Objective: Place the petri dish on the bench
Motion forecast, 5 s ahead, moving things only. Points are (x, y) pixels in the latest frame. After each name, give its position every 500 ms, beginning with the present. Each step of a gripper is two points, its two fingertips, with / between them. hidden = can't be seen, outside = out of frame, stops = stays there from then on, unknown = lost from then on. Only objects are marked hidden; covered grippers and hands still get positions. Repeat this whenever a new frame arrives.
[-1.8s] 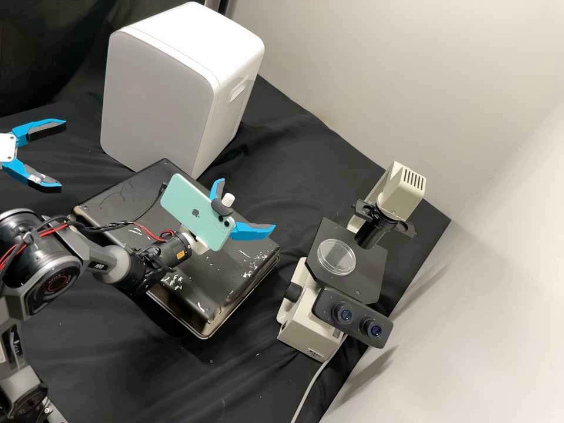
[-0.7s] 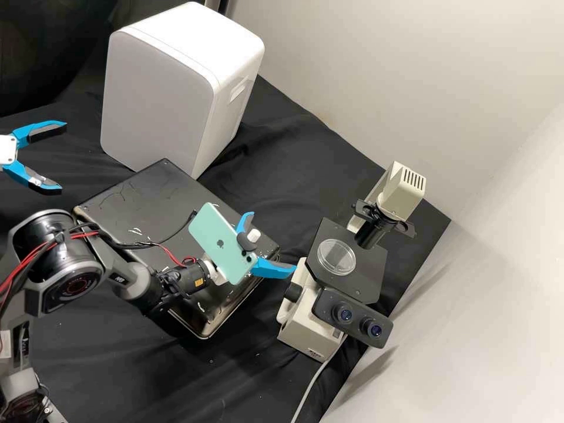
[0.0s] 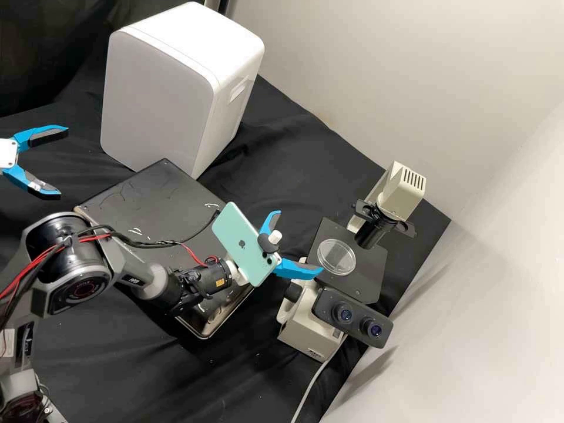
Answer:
left gripper: (69, 130)/(61, 193) (69, 131)/(61, 195) (70, 134)/(60, 198) (71, 137)/(60, 201) (71, 140)/(60, 204) (72, 142)/(60, 206) (72, 142)/(60, 206) stops
right gripper: (281, 211)/(323, 269) (293, 215)/(335, 269) (305, 223)/(348, 277) (317, 231)/(360, 284) (320, 230)/(363, 284) (322, 229)/(365, 284) (317, 231)/(361, 282) (316, 232)/(359, 282) (322, 231)/(364, 283) (330, 230)/(370, 284) (335, 230)/(371, 280)

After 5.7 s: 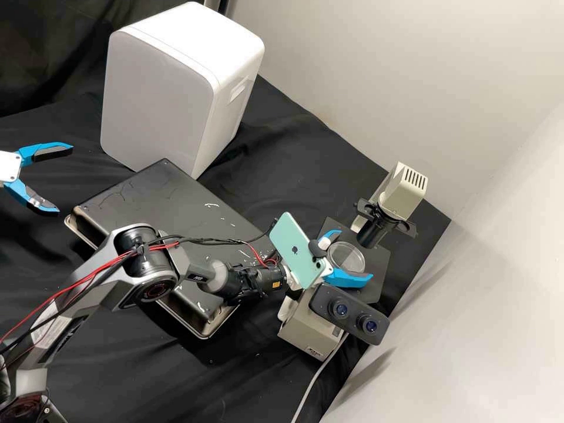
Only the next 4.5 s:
clear petri dish: (346, 259) (347, 260) (344, 259) (328, 253) (303, 246) (270, 234) (236, 222) (212, 215) (222, 231) (225, 237)
right gripper: (341, 231)/(373, 275) (343, 232)/(372, 274) (342, 233)/(369, 271) (323, 228)/(351, 265) (299, 221)/(327, 258) (264, 209)/(294, 244) (230, 197)/(262, 229) (204, 190)/(238, 221) (216, 206)/(248, 238) (219, 211)/(251, 245)

